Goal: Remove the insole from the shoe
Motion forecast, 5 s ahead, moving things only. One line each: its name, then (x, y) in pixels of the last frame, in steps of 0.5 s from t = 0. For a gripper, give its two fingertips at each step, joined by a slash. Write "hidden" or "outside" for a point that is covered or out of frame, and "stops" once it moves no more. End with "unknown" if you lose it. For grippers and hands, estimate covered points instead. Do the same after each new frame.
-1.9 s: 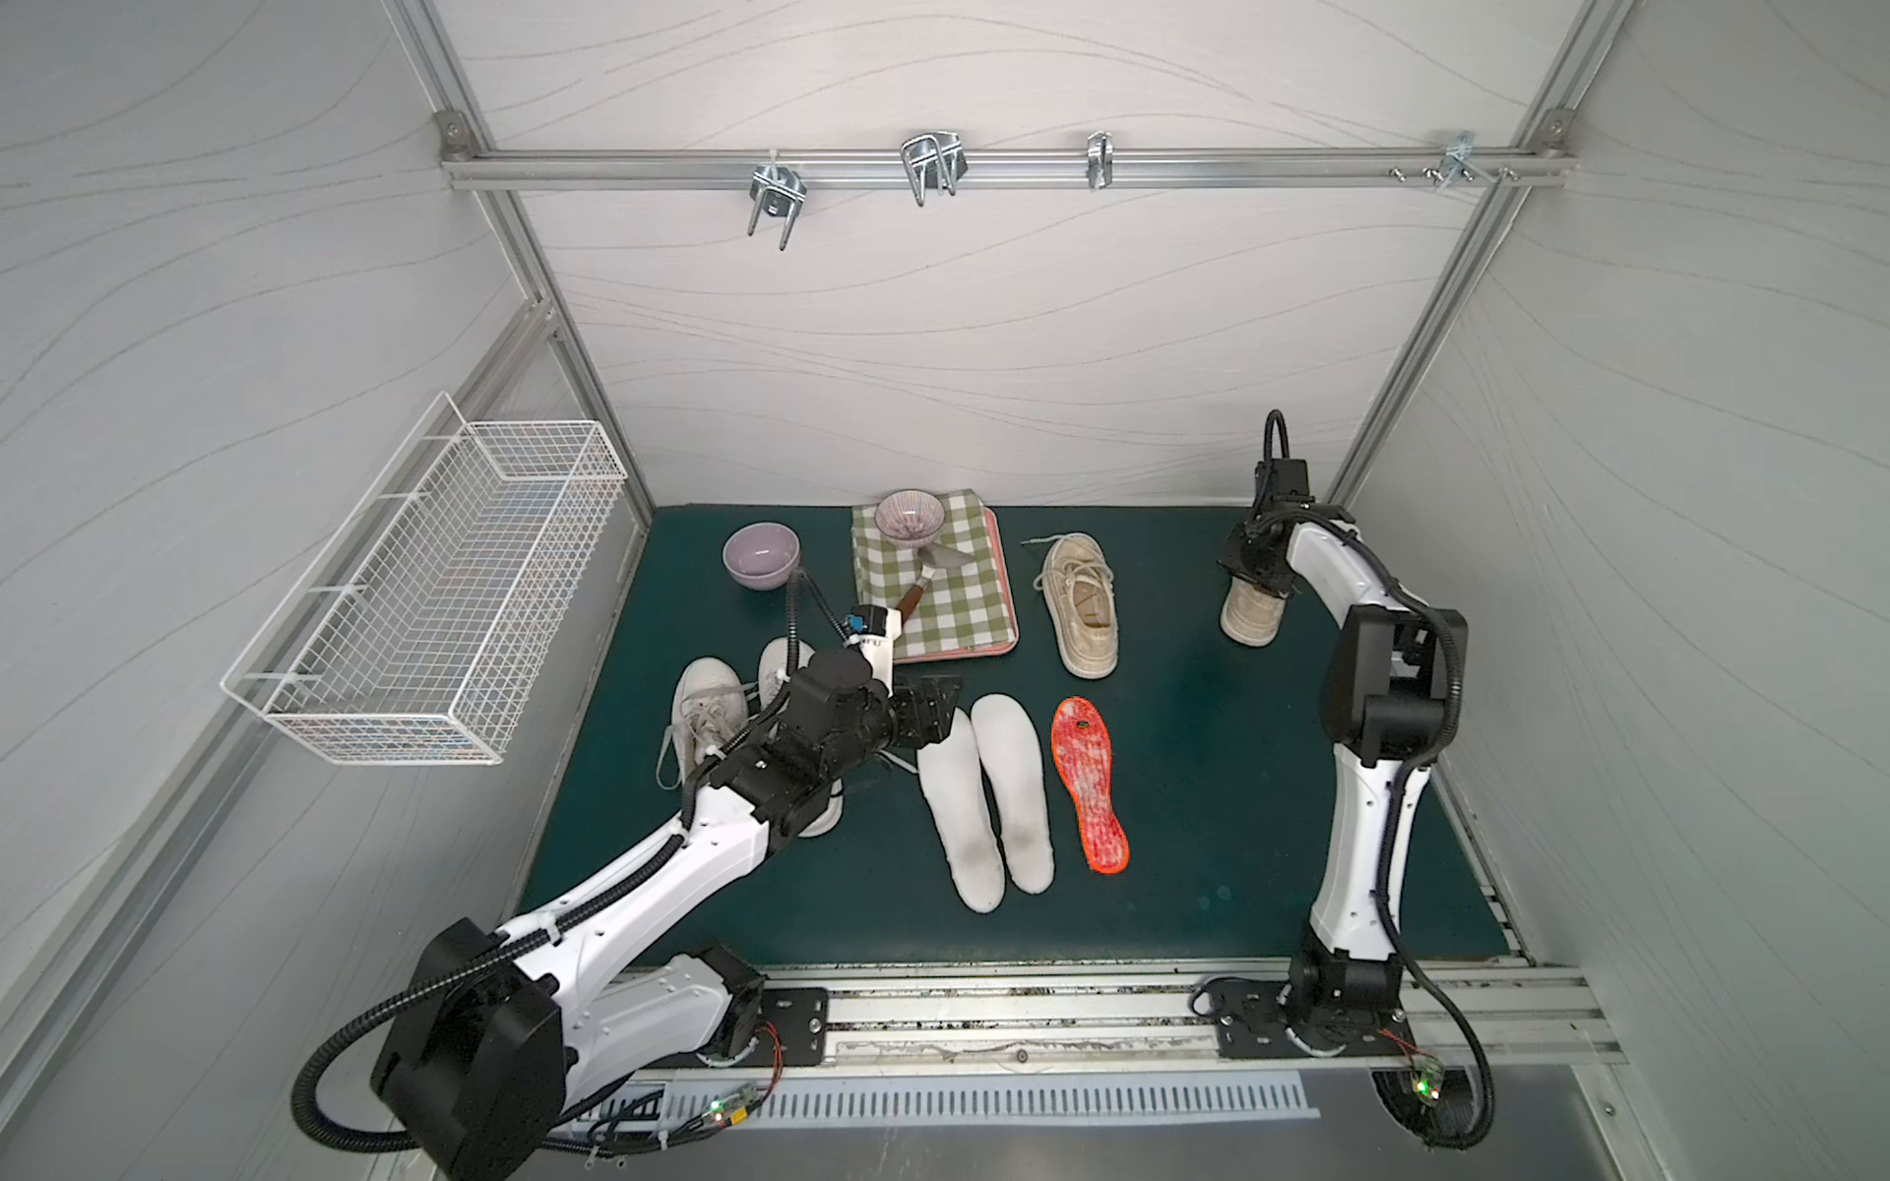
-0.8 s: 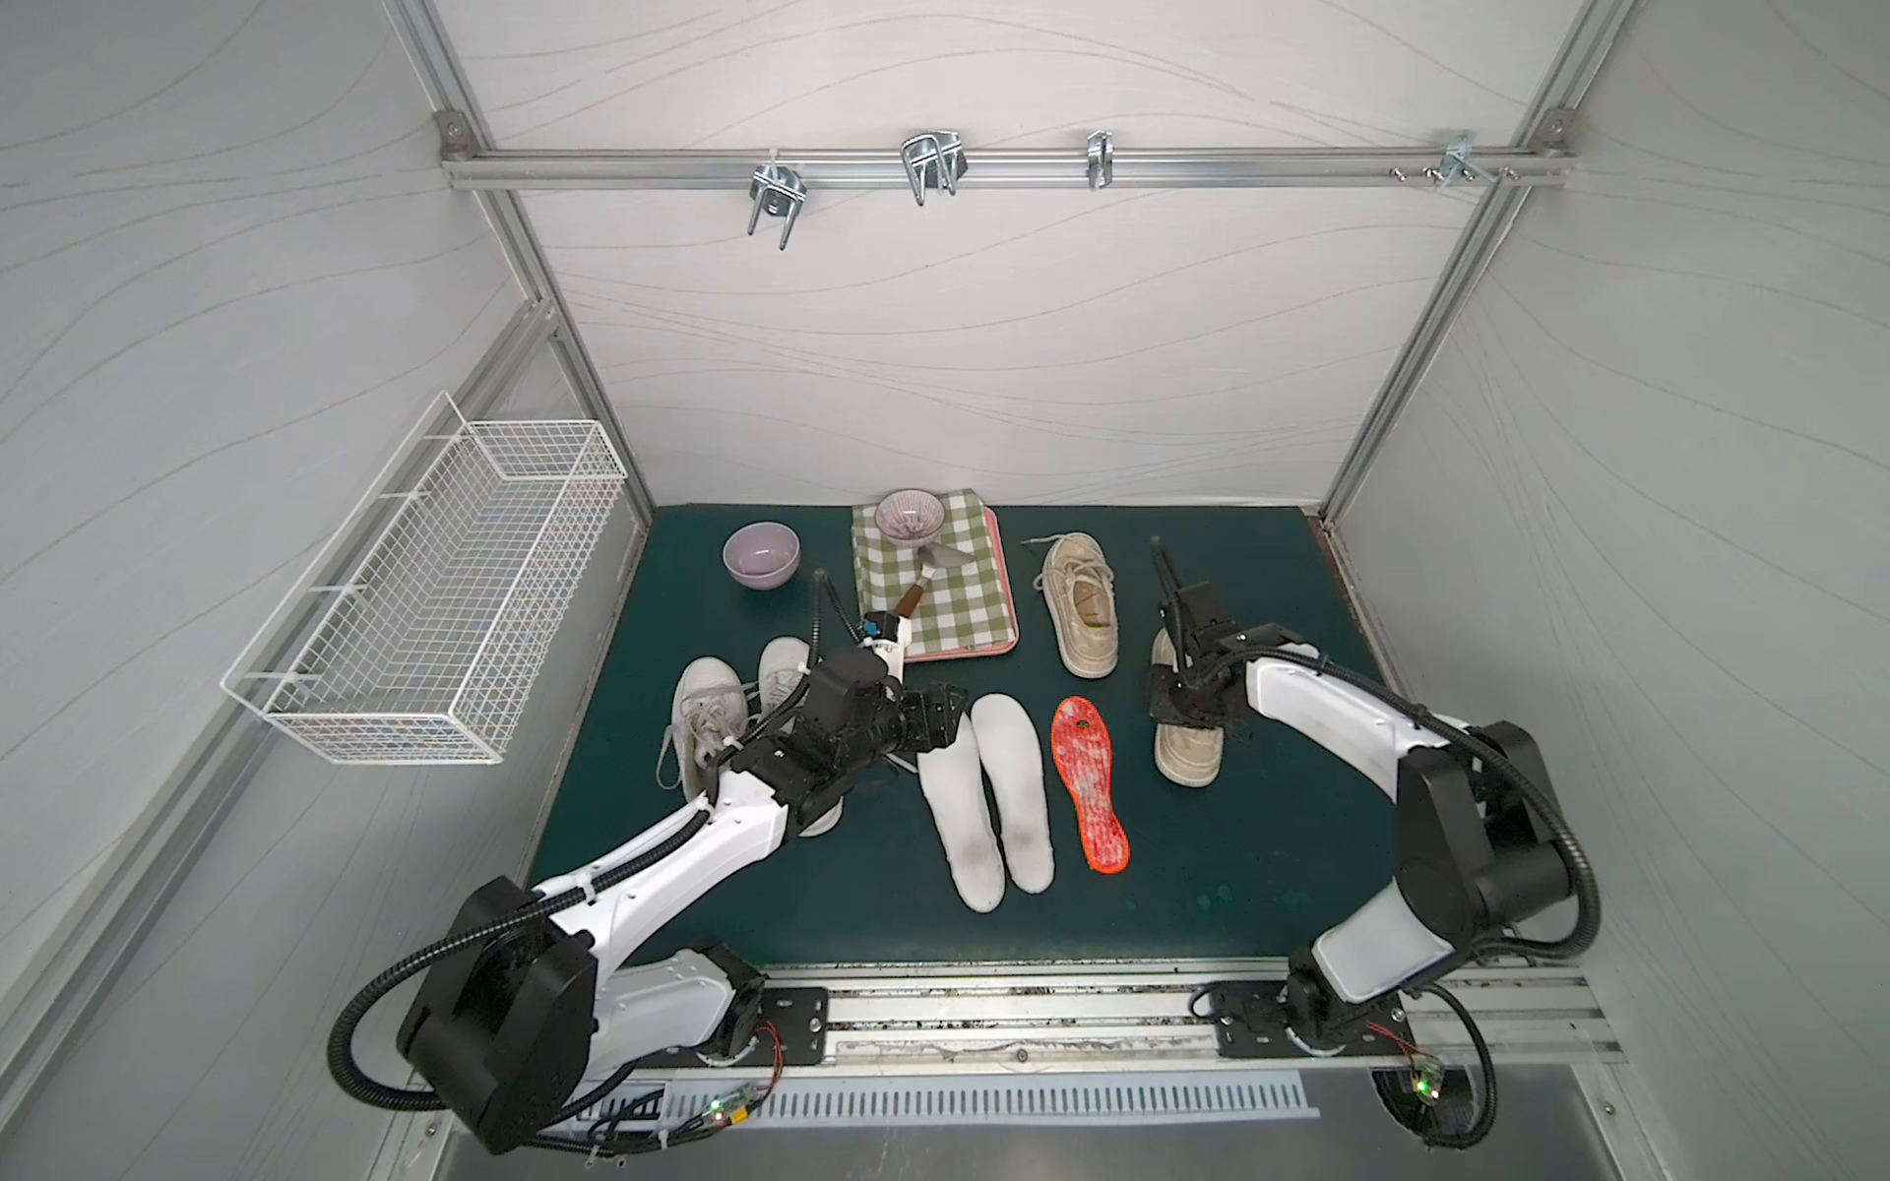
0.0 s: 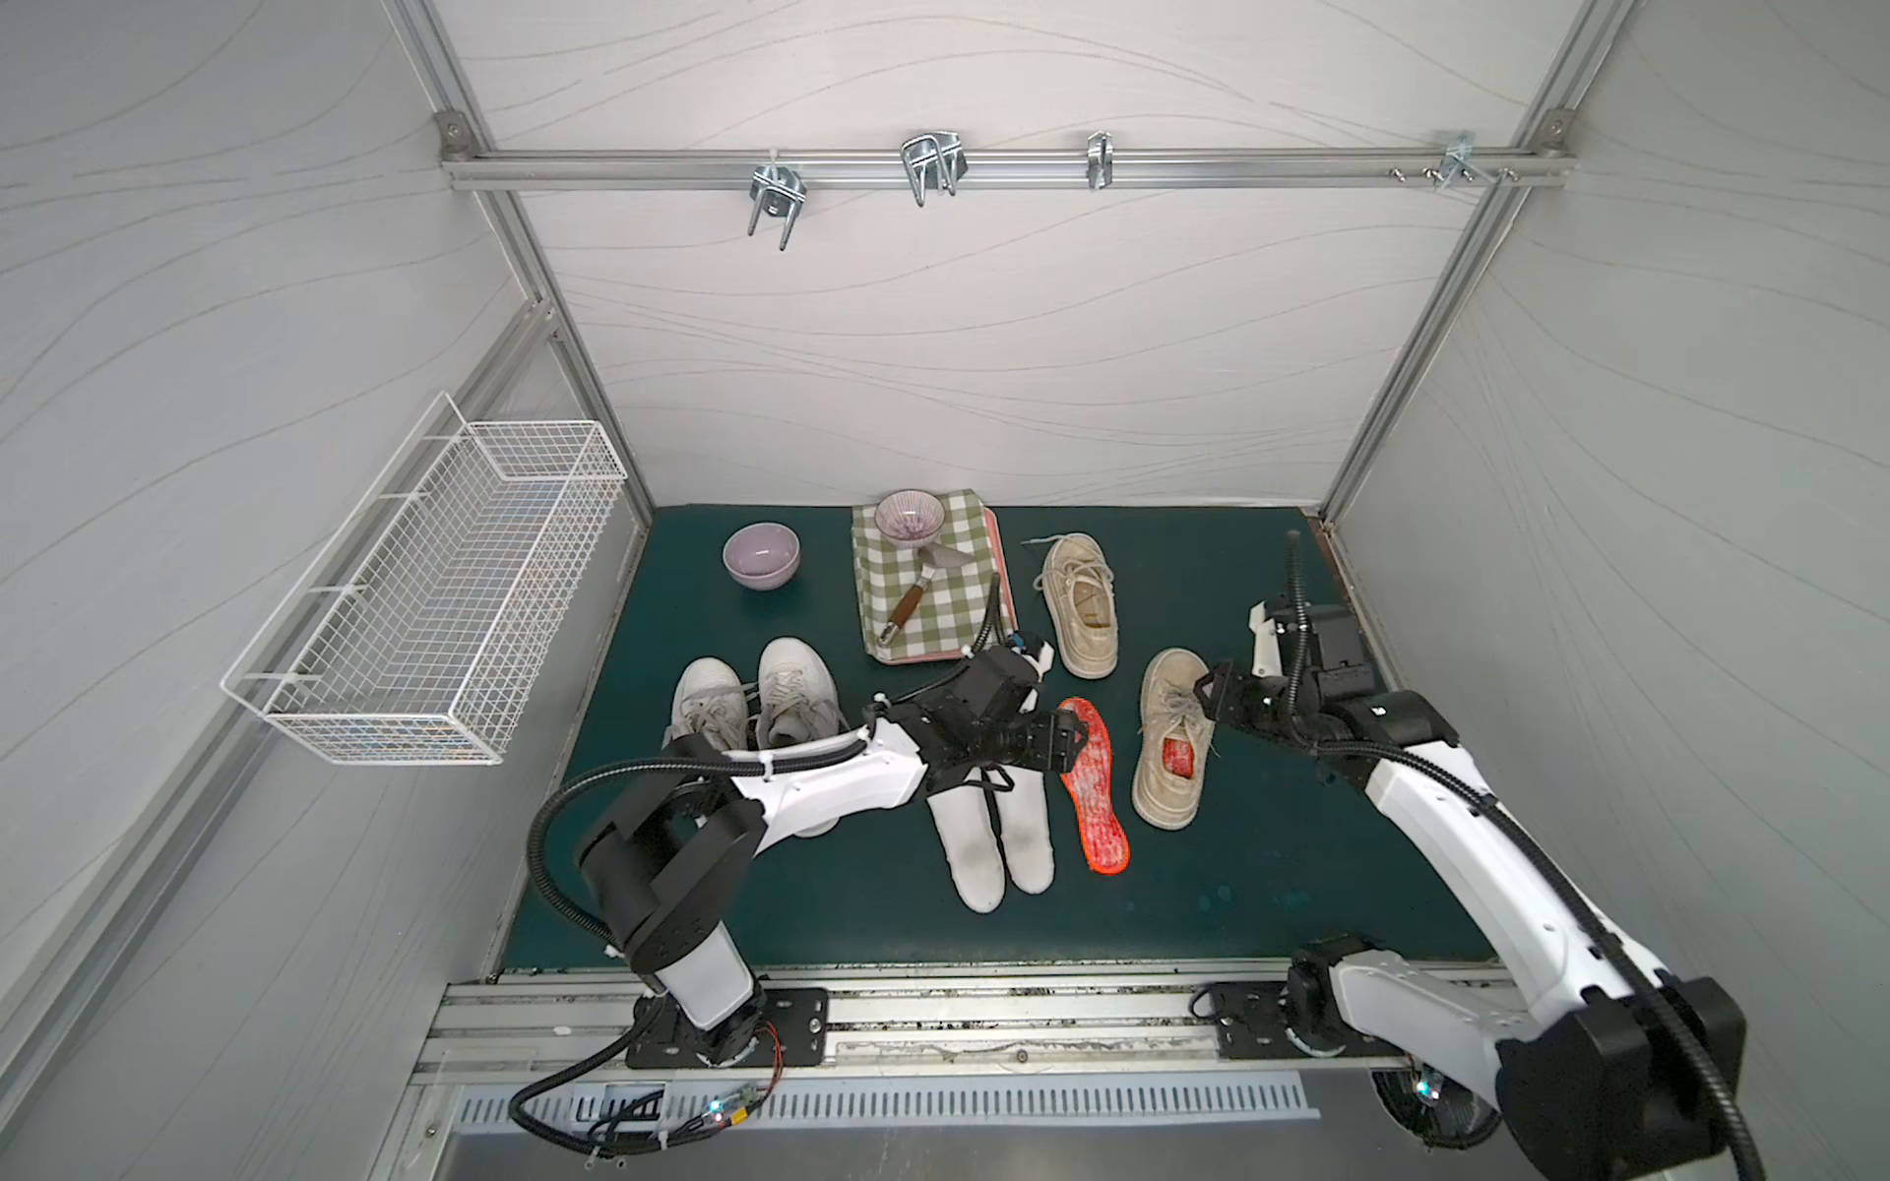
robot's left gripper: (1035, 724)/(1085, 733) (1110, 739)/(1153, 752) (1130, 745)/(1173, 757) (1147, 748)/(1175, 754) stops
robot's right gripper: (1192, 688)/(1223, 698) (1198, 710)/(1221, 719) (1188, 726)/(1210, 736) (1163, 728)/(1187, 738) (1156, 705)/(1184, 716) (1147, 715)/(1180, 723) (1163, 712)/(1193, 719) (1174, 707)/(1199, 714) (1185, 703)/(1209, 709) (1189, 714)/(1202, 718) (1201, 722)/(1215, 726)

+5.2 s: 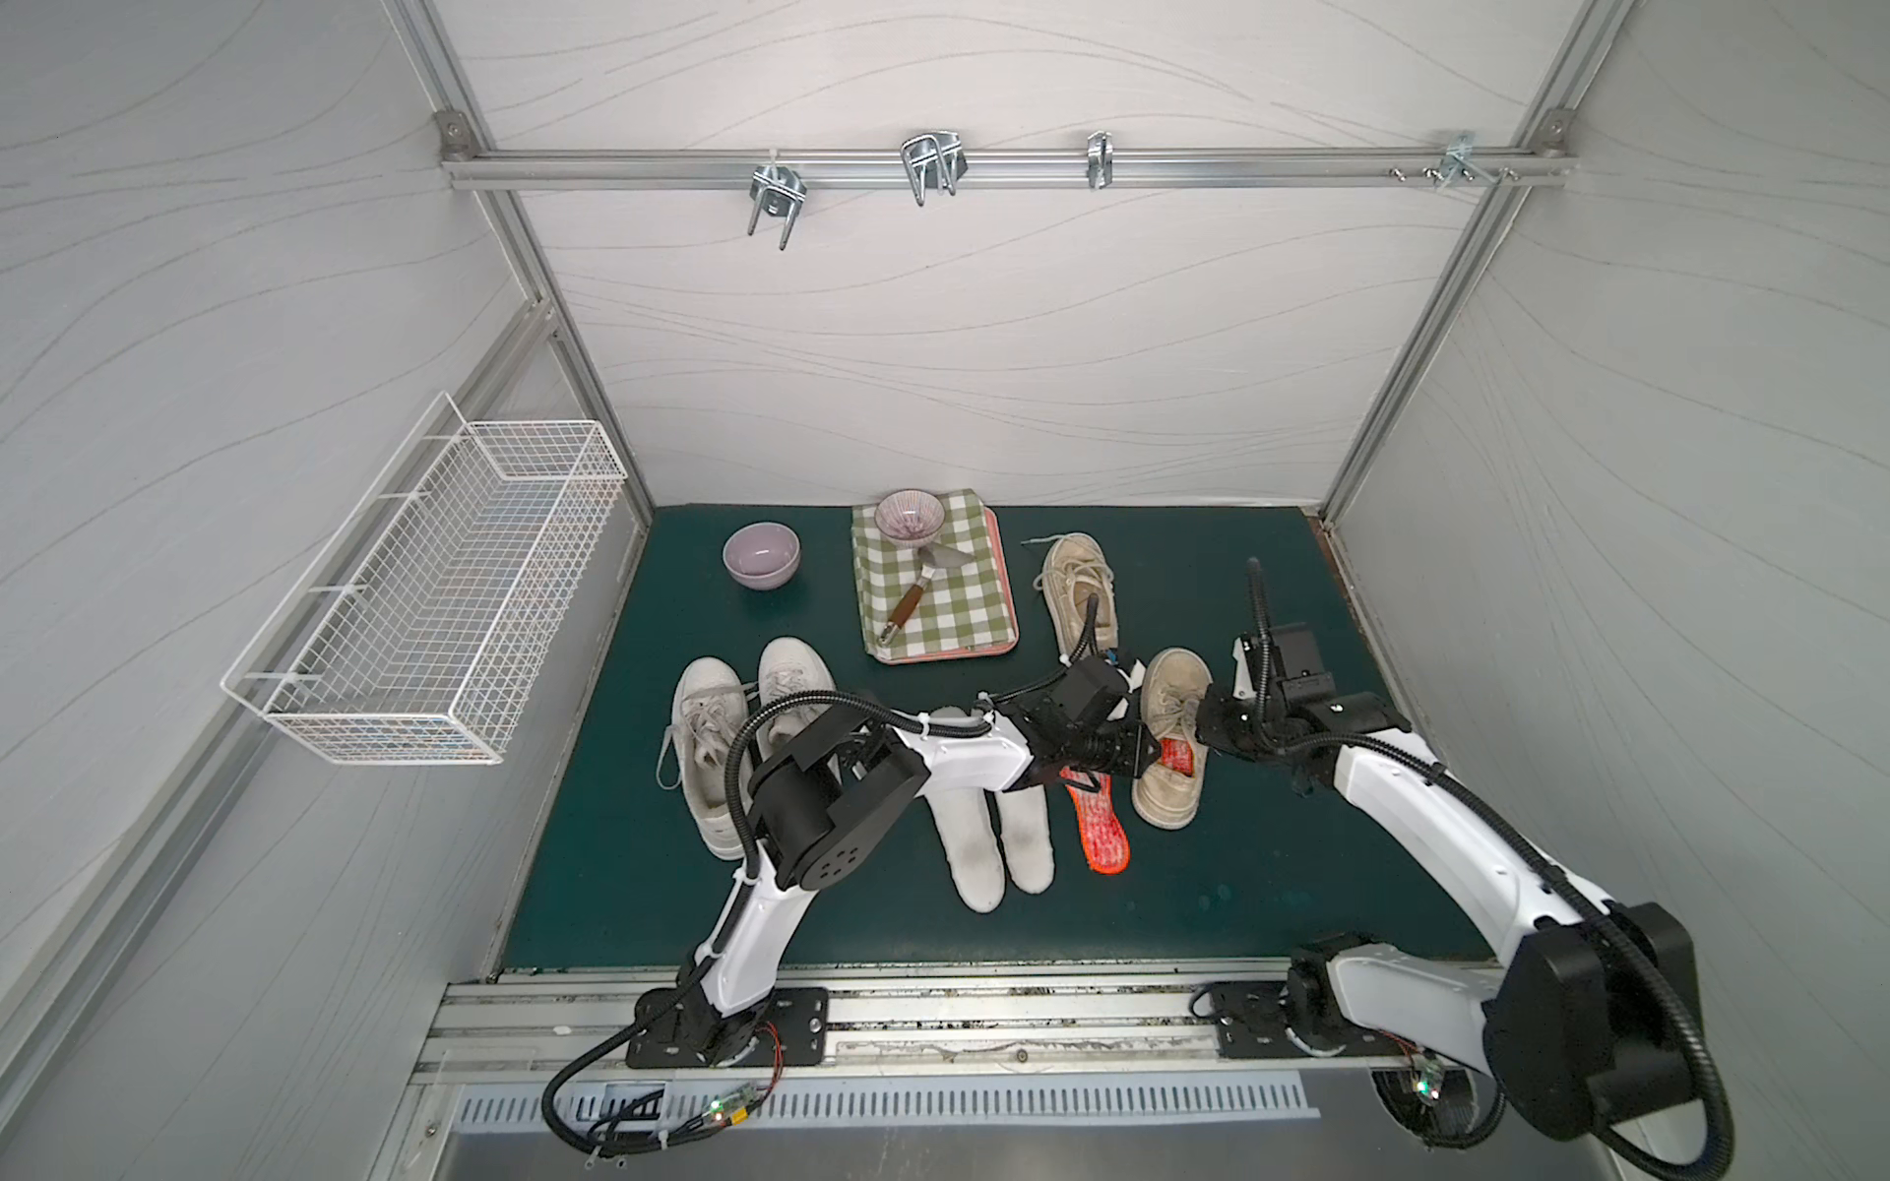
robot's right gripper: (1199, 721)/(1210, 726) (1196, 720)/(1204, 723) (1193, 716)/(1195, 717) (1213, 714)/(1215, 714) (1238, 710)/(1239, 711) (1207, 705)/(1212, 707) (1211, 708)/(1229, 717) (1196, 738)/(1218, 747) (1197, 707)/(1216, 716) stops

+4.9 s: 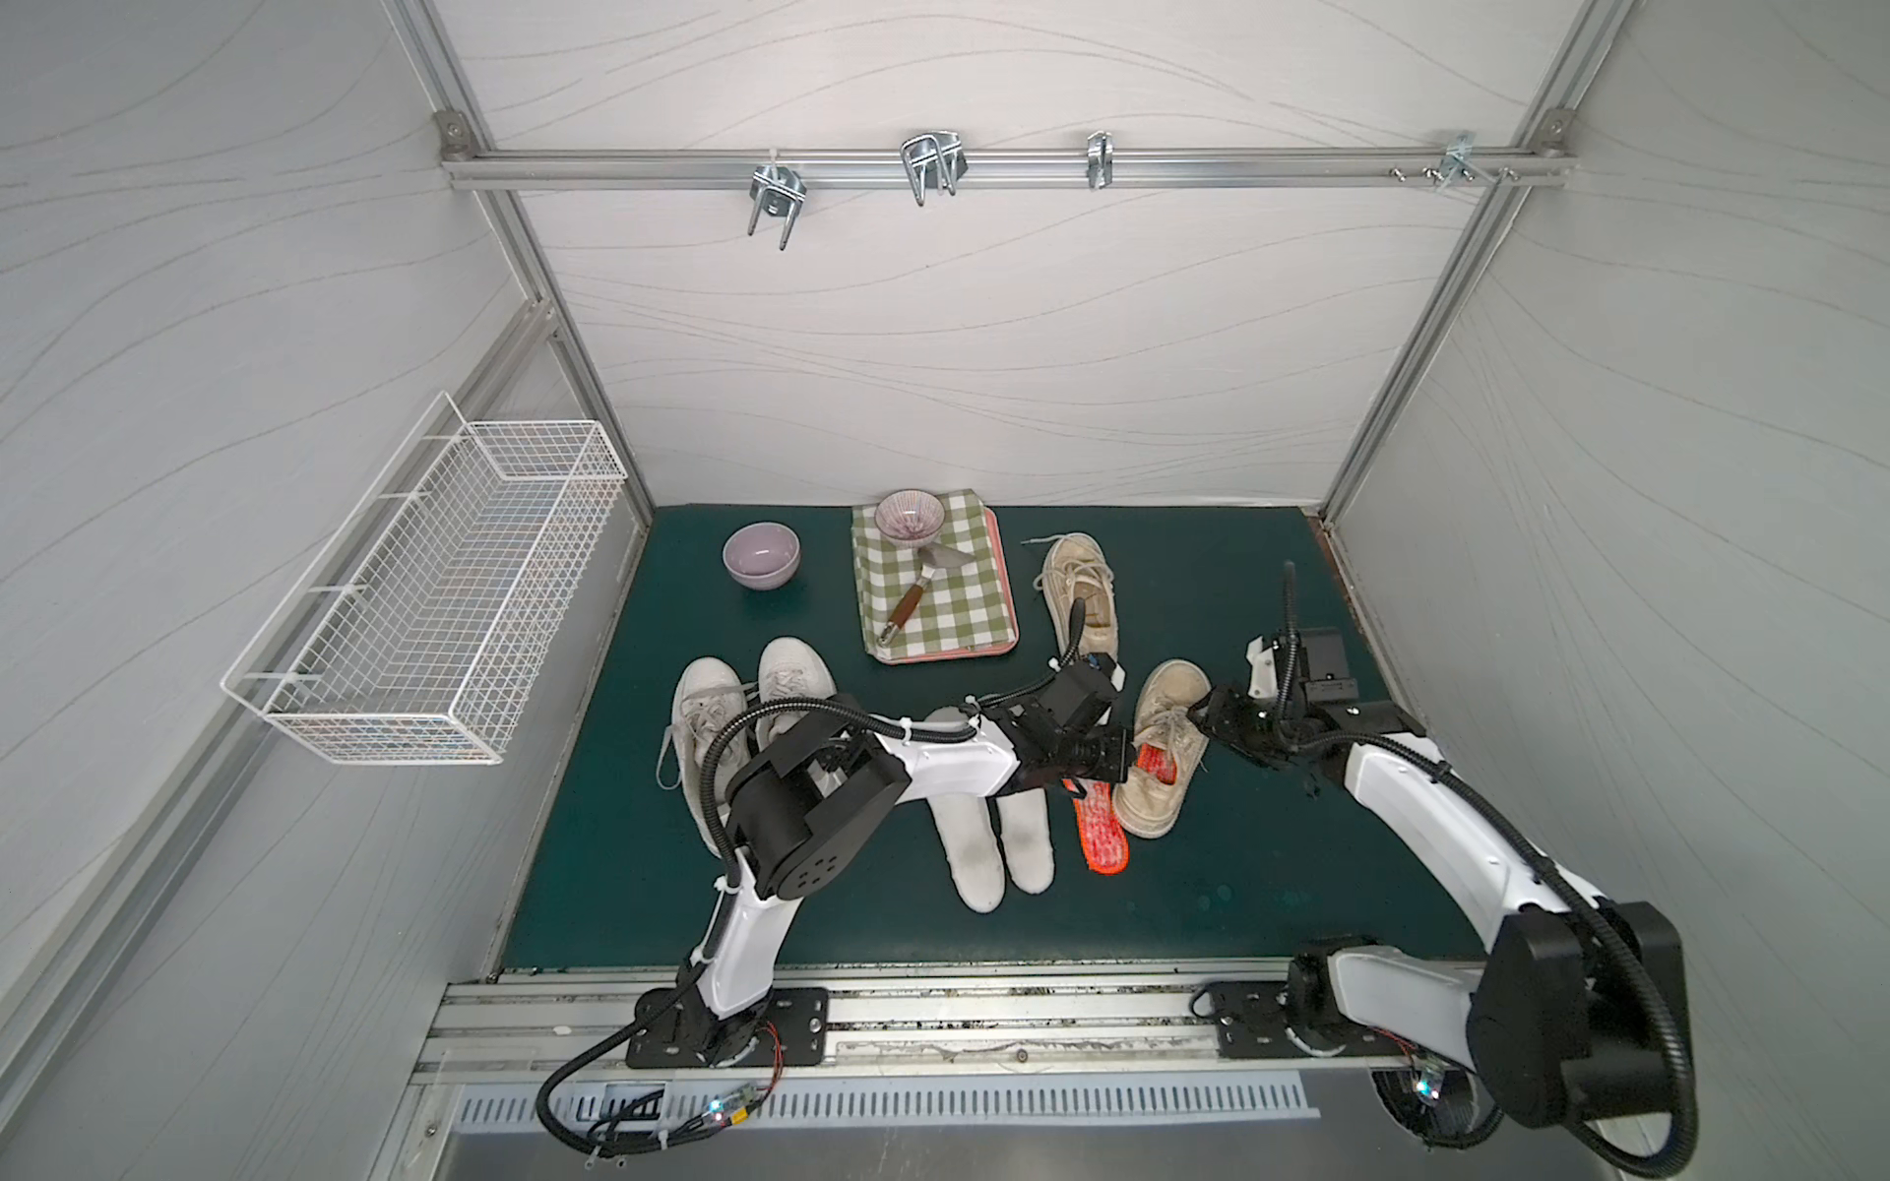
beige lace-up shoe with red insole: (1163, 750) (1163, 750) (1163, 750) (1163, 747) (1163, 747) (1170, 732) (1178, 723) (1170, 709) (1167, 706) (1156, 724) (1158, 732)
robot's left gripper: (1132, 754)/(1135, 754) (1132, 754)/(1135, 755) (1131, 754)/(1134, 755) (1125, 750)/(1128, 751) (1124, 749)/(1127, 749) (1123, 741)/(1127, 741) (1128, 734)/(1131, 734) (1116, 715)/(1119, 715) (1114, 712)/(1117, 712) (1128, 732)/(1131, 732) (1132, 741)/(1135, 742)
robot's right gripper: (1189, 713)/(1215, 729) (1167, 725)/(1194, 736) (1168, 736)/(1175, 739) (1207, 719)/(1208, 719) (1248, 695)/(1249, 695) (1277, 633)/(1278, 634) (1289, 619)/(1290, 619) (1288, 643)/(1289, 644) (1338, 629)/(1339, 629) (1209, 675)/(1266, 705) (1162, 725)/(1211, 737)

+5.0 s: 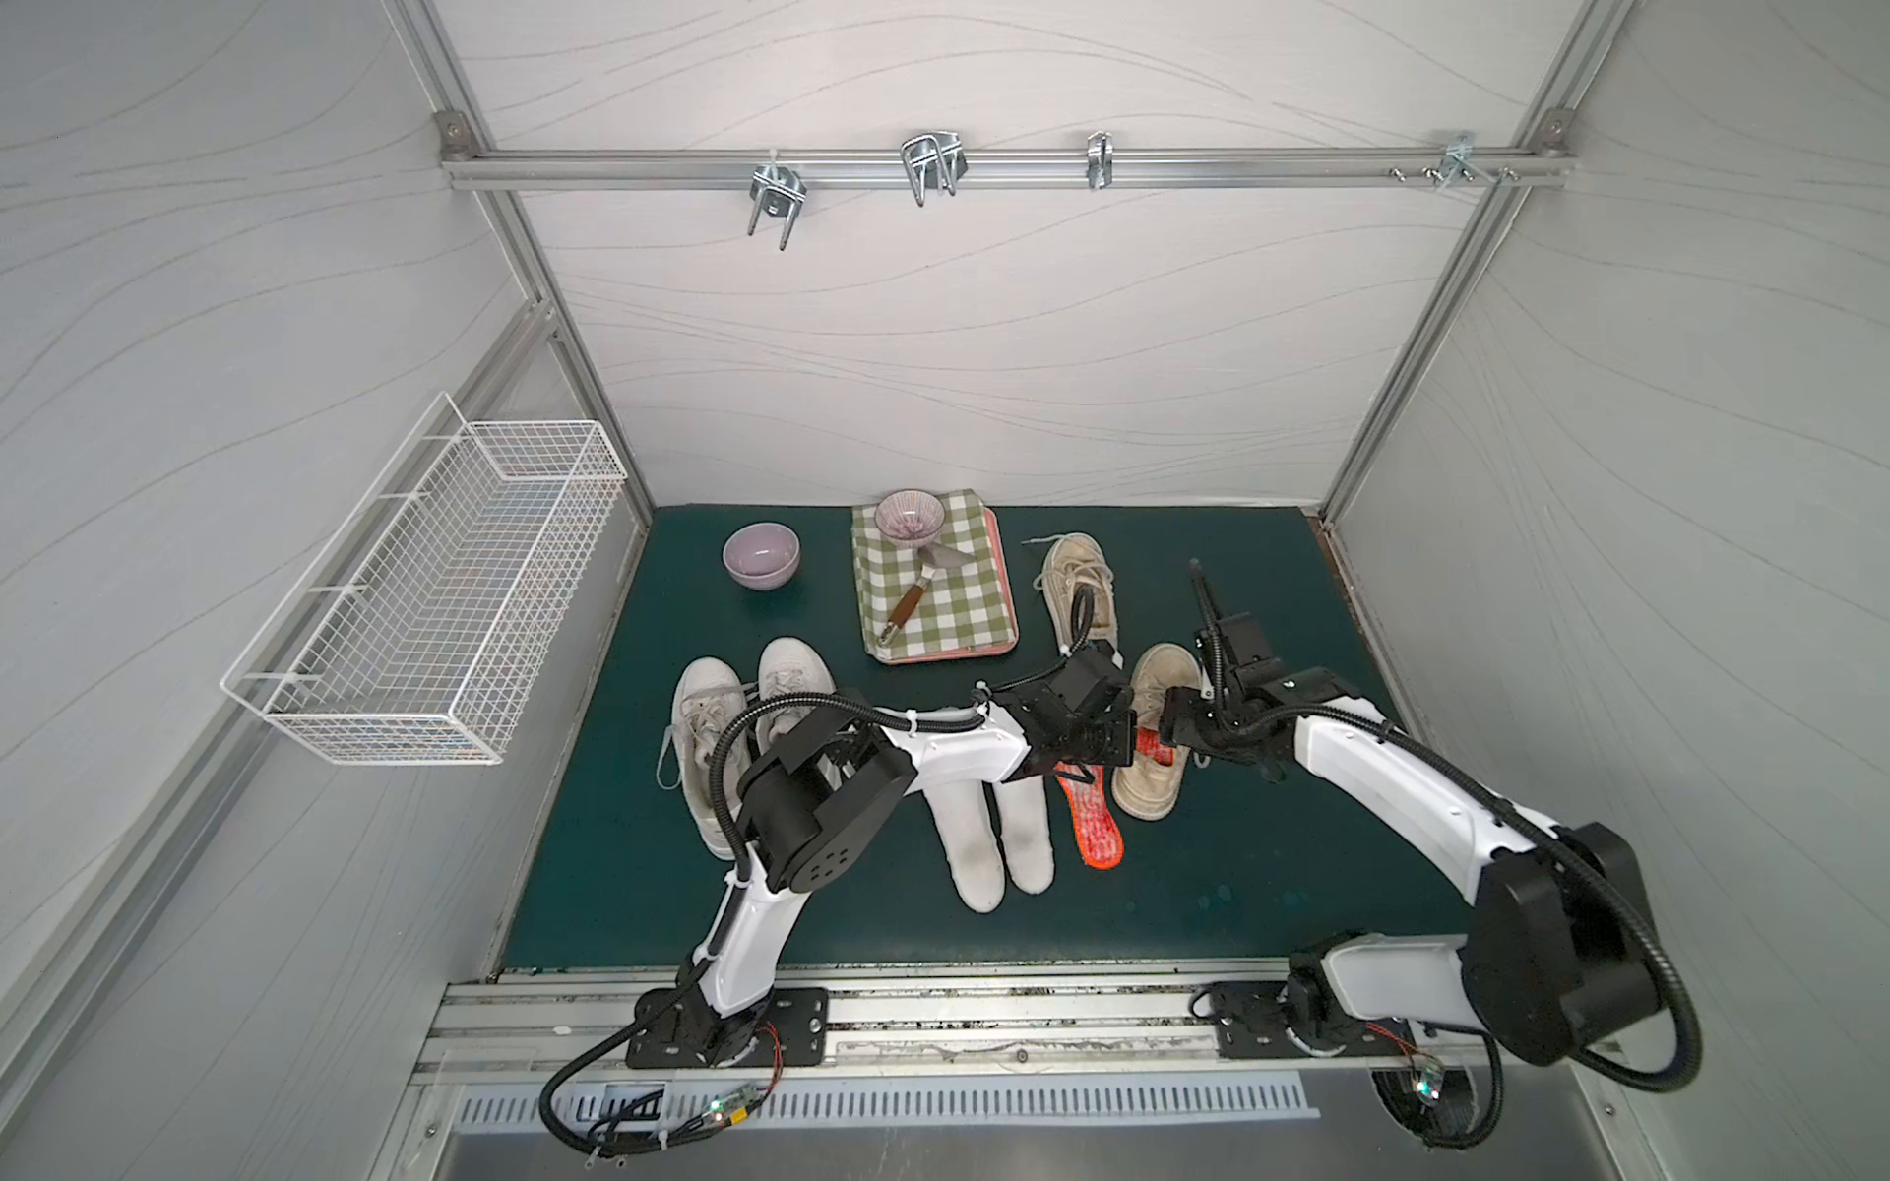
robot's right gripper: (1162, 725)/(1211, 737) (1174, 722)/(1212, 730) (1162, 715)/(1206, 726) (1167, 715)/(1209, 727) (1169, 722)/(1212, 734) (1167, 724)/(1211, 739) (1181, 693)/(1233, 713) (1187, 659)/(1254, 688) (1171, 657)/(1234, 690) (1151, 647)/(1203, 677) (1173, 619)/(1224, 654)

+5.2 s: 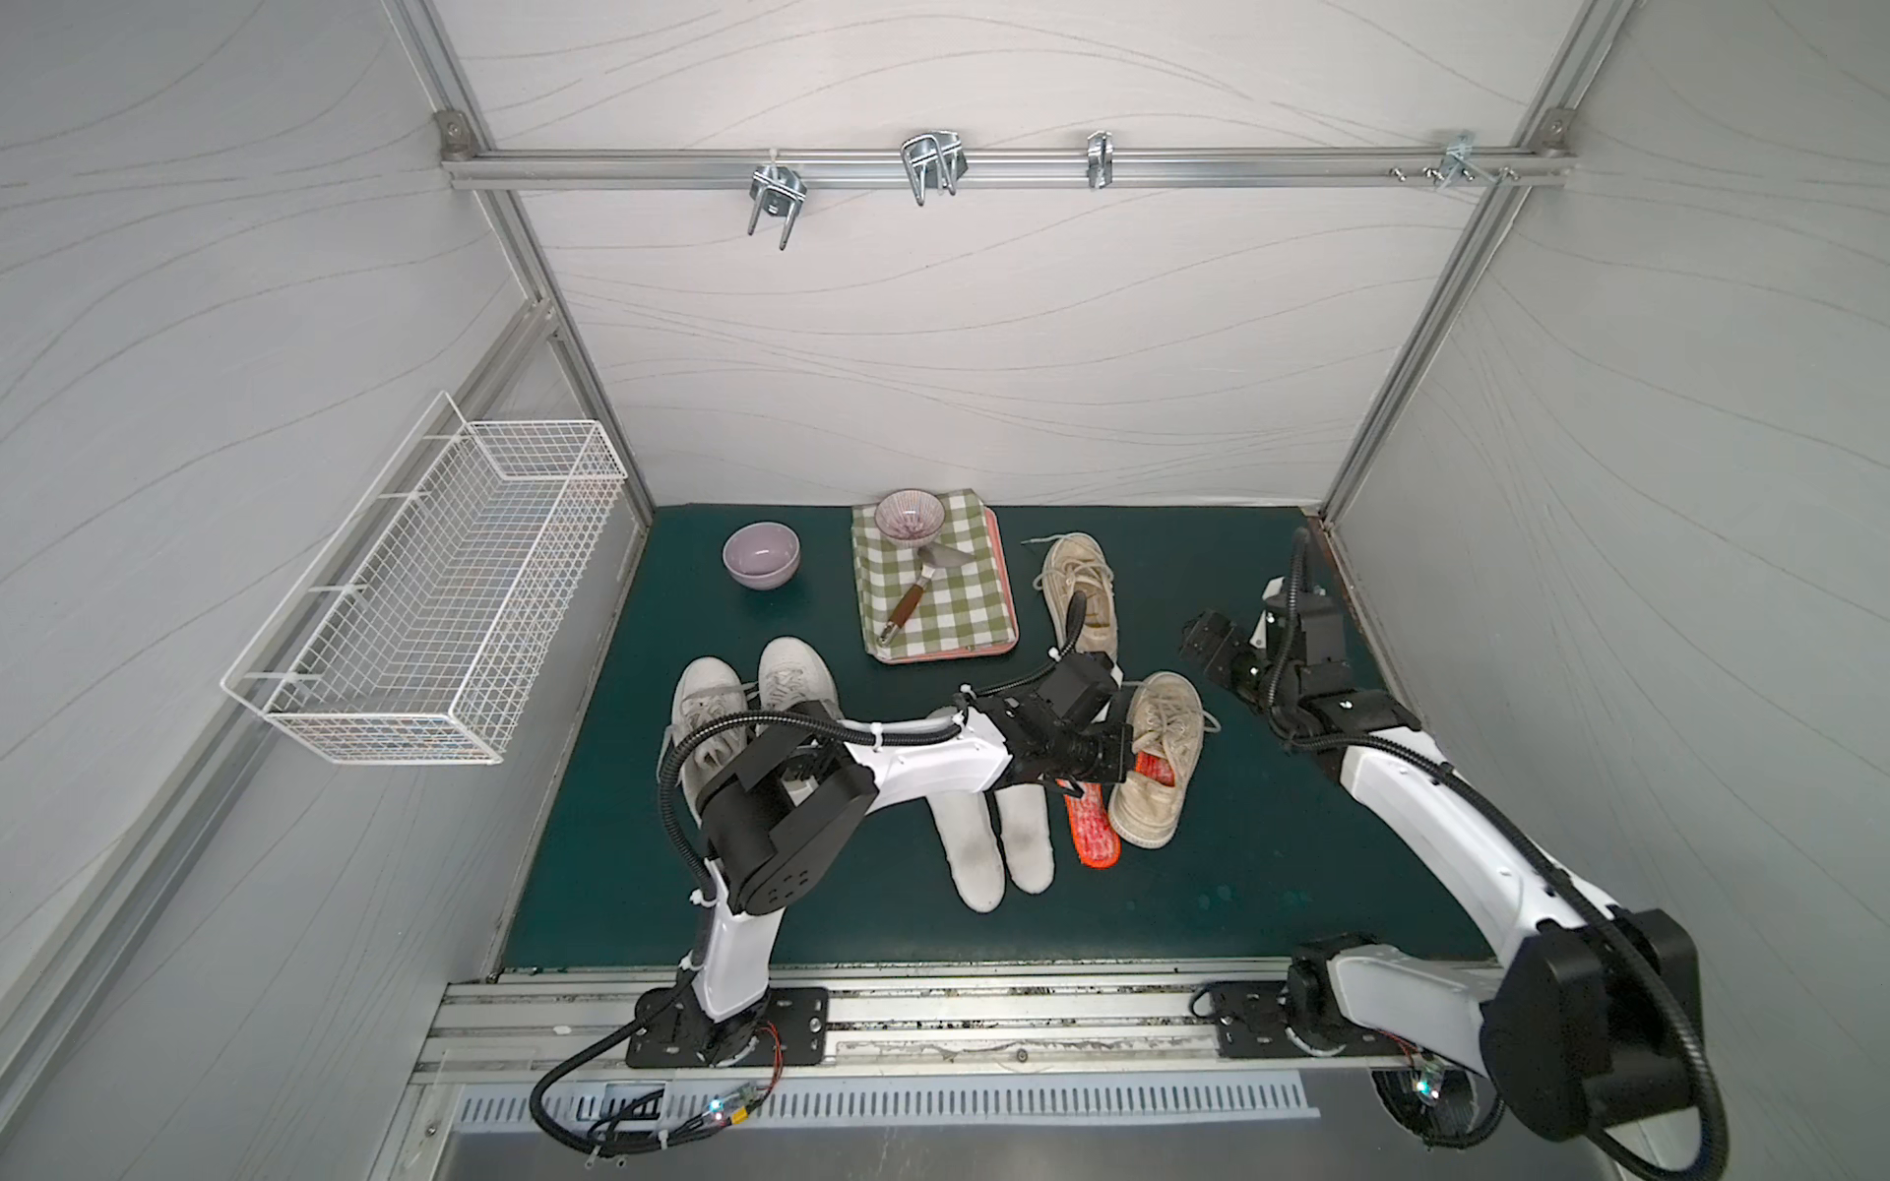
robot's left gripper: (1133, 763)/(1136, 763) (1130, 764)/(1133, 764) (1129, 767)/(1132, 767) (1128, 763)/(1131, 764) (1124, 763)/(1127, 763) (1144, 739)/(1147, 739) (1136, 741)/(1164, 744) (1154, 725)/(1174, 729) (1159, 724)/(1162, 725) (1128, 714)/(1130, 714) (1150, 722)/(1152, 722)
robot's right gripper: (1180, 628)/(1237, 664) (1176, 726)/(1231, 754) (1183, 713)/(1242, 742) (1223, 638)/(1284, 680) (1276, 590)/(1332, 642) (1194, 673)/(1244, 706) (1170, 730)/(1208, 751) (1173, 728)/(1199, 741) (1188, 729)/(1191, 731) (1224, 736)/(1226, 737) (1206, 720)/(1227, 730)

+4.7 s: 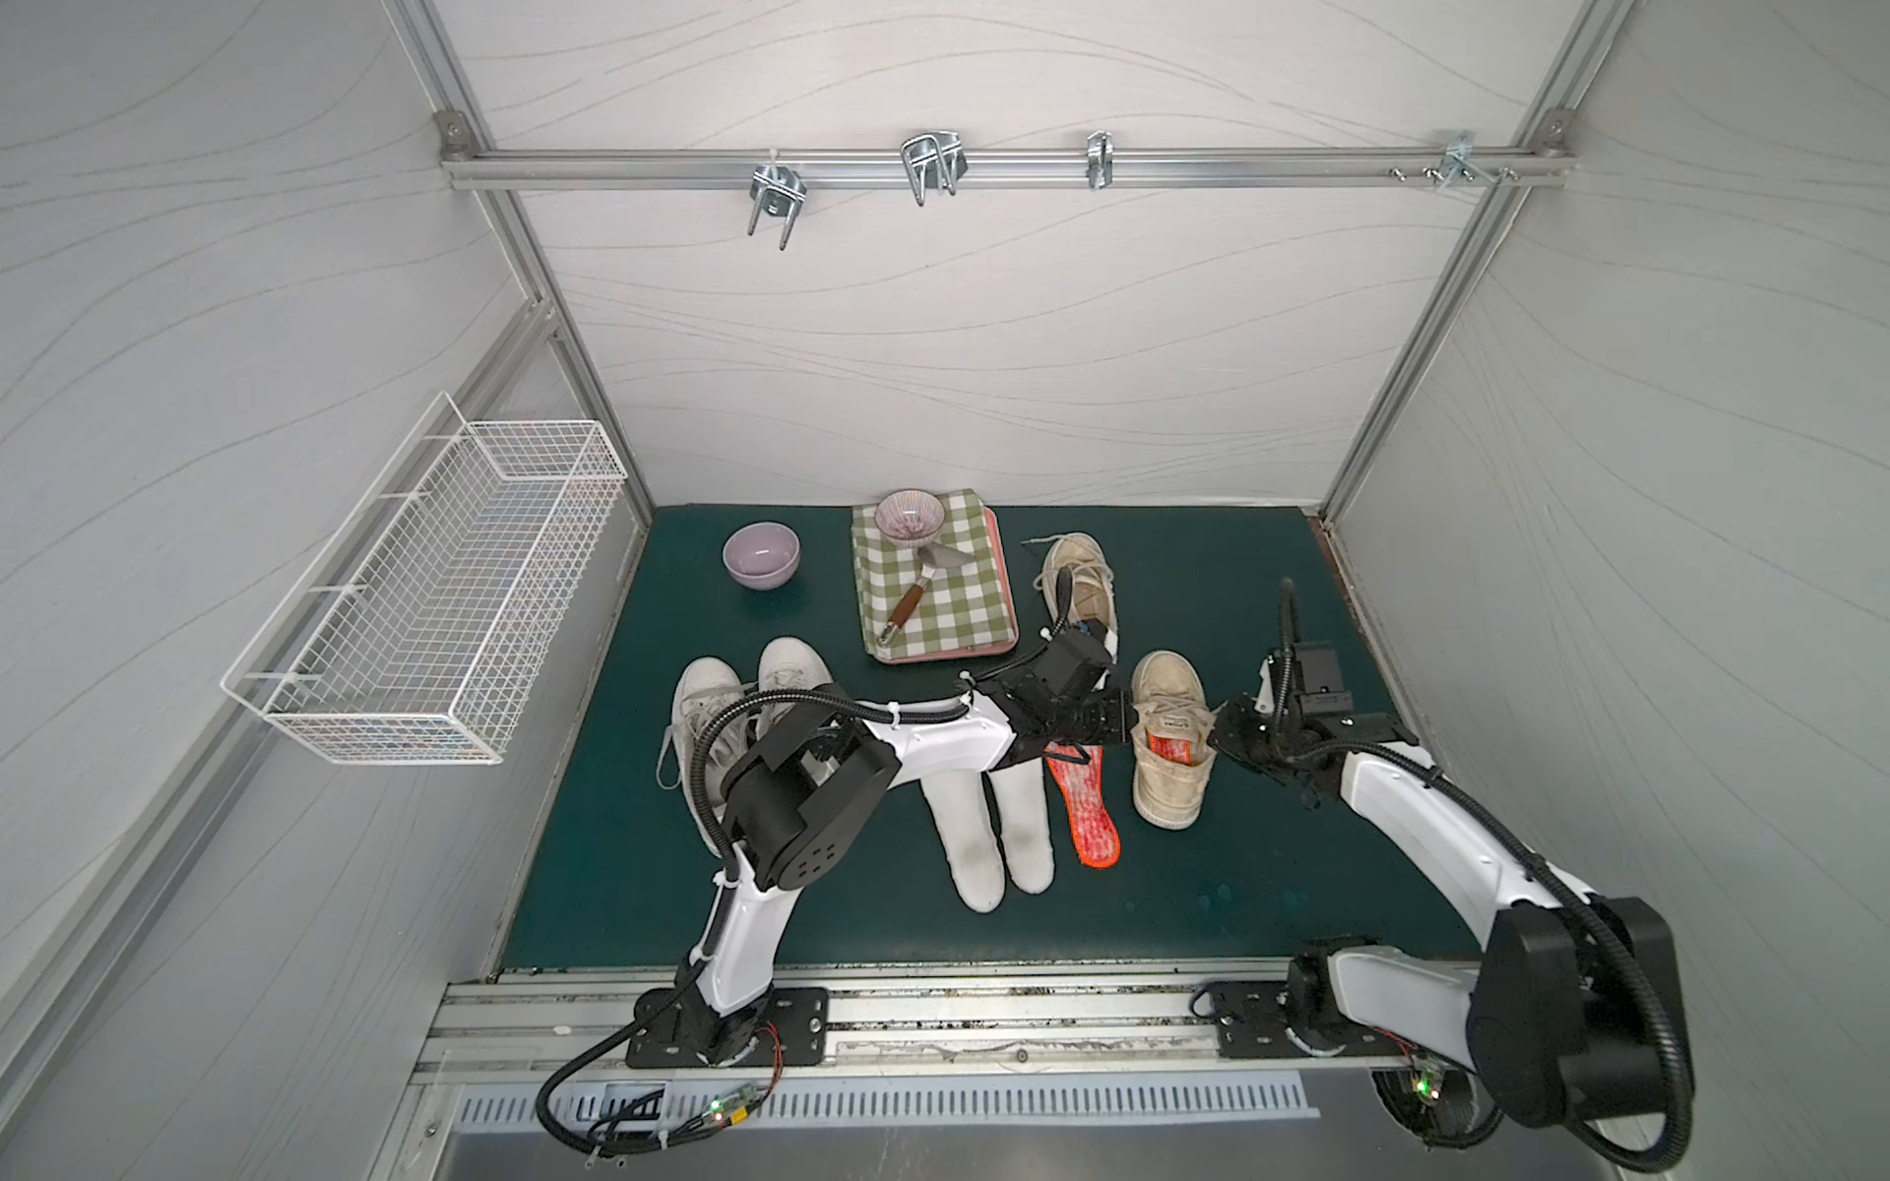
robot's left gripper: (1132, 714)/(1134, 714) (1157, 729)/(1159, 729) (1150, 733)/(1152, 733) (1145, 735)/(1147, 735) (1137, 736)/(1139, 736) (1133, 736)/(1135, 735) (1126, 732)/(1129, 731) (1126, 728)/(1128, 728) (1137, 744)/(1152, 744) (1136, 764)/(1148, 765) (1152, 746)/(1155, 747)
robot's right gripper: (1221, 736)/(1223, 737) (1183, 706)/(1209, 715) (1158, 749)/(1179, 754) (1161, 768)/(1205, 780) (1152, 769)/(1197, 777) (1159, 765)/(1171, 766) (1169, 764)/(1177, 766) (1161, 746)/(1168, 749) (1165, 753)/(1170, 756) (1162, 750)/(1168, 753) (1175, 739)/(1180, 742)

